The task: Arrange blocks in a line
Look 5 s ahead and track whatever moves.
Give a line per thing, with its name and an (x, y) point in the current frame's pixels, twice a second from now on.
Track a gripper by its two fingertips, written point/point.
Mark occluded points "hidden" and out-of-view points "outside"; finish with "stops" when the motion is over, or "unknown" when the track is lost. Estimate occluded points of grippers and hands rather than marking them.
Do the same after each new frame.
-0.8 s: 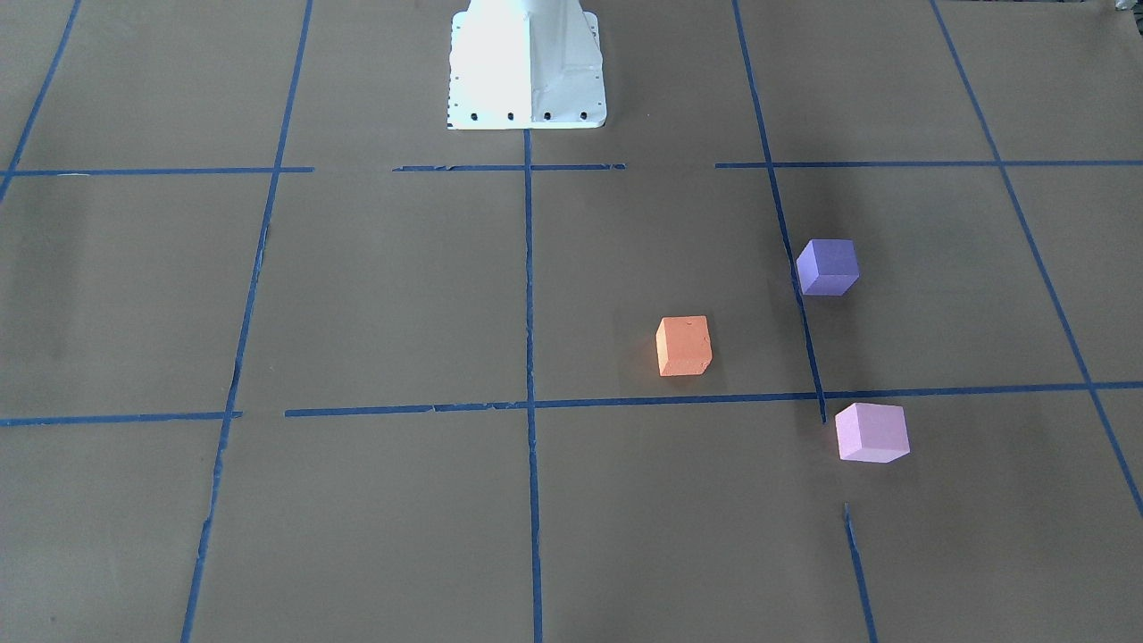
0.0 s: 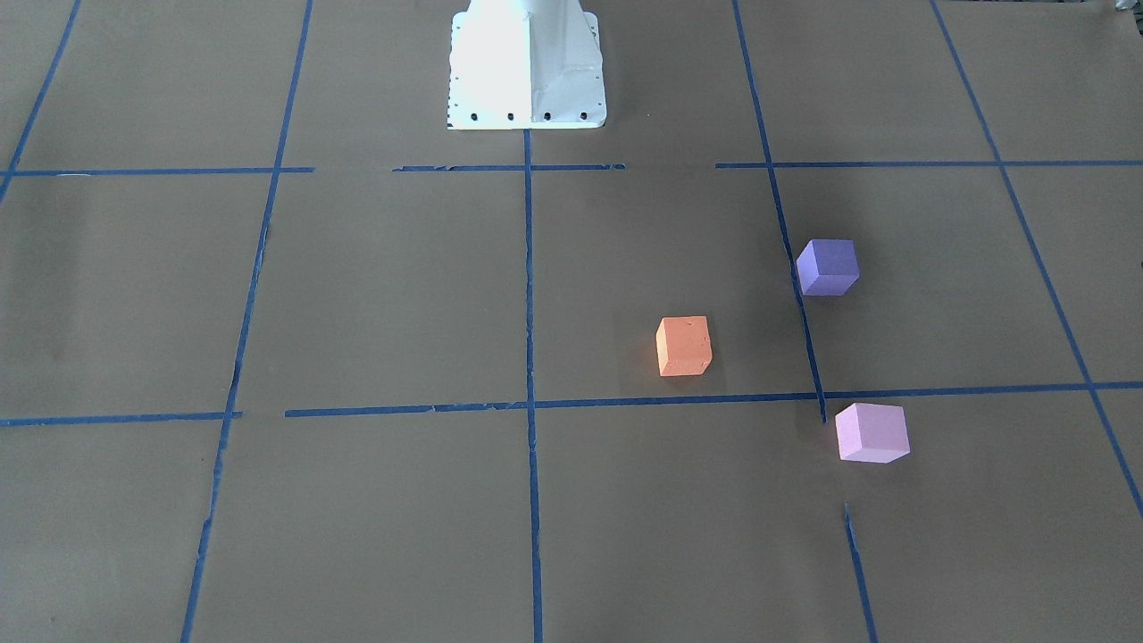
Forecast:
orange block: (684, 347) (684, 347) (684, 347) (684, 347) (684, 347) (745, 346) (813, 345) (866, 345) (858, 344) stops
robot's left gripper: outside (983, 326)/(913, 311) (776, 323)/(709, 319) (714, 343)/(651, 345) (707, 349)/(649, 353) (702, 349)/(663, 351) (817, 343)/(778, 345) (881, 353)/(842, 354) (873, 355)/(835, 354) (863, 349)/(825, 348) (882, 343)/(823, 340)

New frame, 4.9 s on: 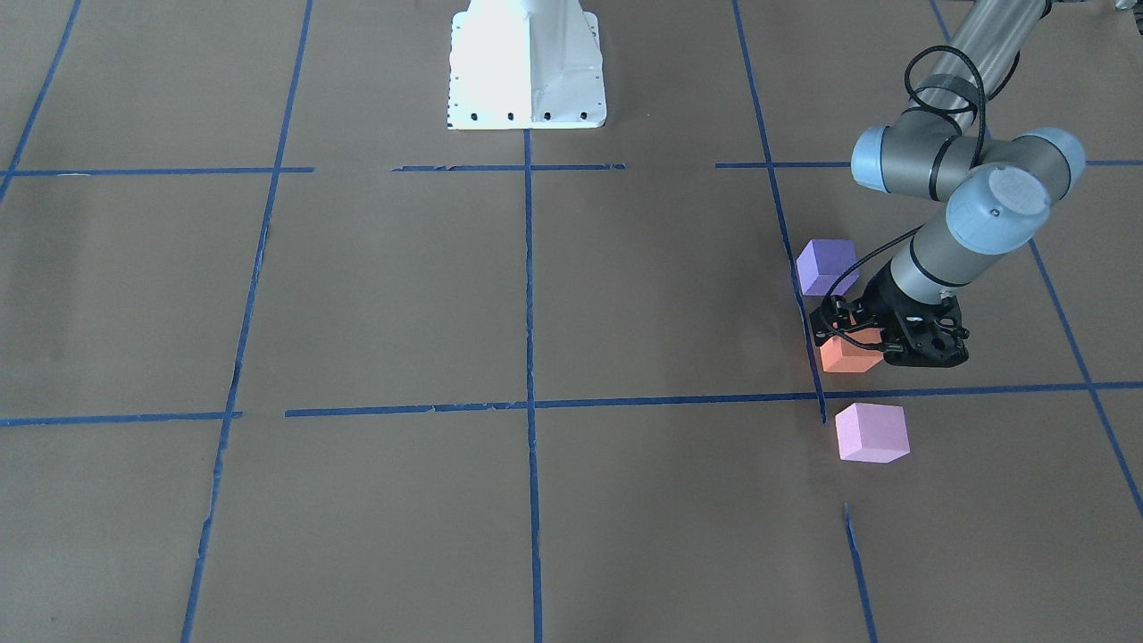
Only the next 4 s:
robot's left gripper: (876, 345)/(818, 342) (967, 339)/(902, 335) outside/(1095, 309) outside outside outside stops

